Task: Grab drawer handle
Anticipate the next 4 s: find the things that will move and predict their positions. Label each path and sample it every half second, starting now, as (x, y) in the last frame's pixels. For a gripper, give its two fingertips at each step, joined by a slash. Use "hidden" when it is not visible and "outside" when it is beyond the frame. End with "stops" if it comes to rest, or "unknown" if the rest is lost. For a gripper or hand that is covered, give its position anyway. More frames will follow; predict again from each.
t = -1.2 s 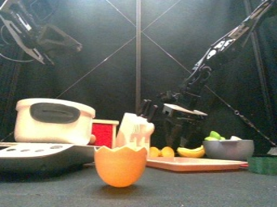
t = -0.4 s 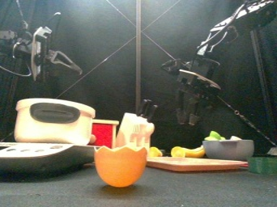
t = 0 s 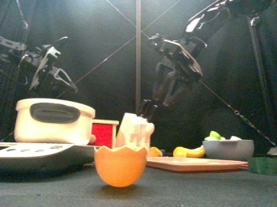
left gripper: (77, 90)/(76, 92) (80, 106)/(77, 108) (88, 122)/(84, 123) (92, 129)/(88, 130) (99, 121)/(94, 122) (98, 122)/(93, 124) stops
right gripper: (155, 102)/(166, 105) (122, 102)/(131, 106) (103, 114)/(111, 117) (95, 121)/(105, 123) (94, 127)/(103, 129) (92, 133)/(101, 136) (91, 135)/(99, 138) (89, 138)/(98, 141) (88, 141)/(96, 143)

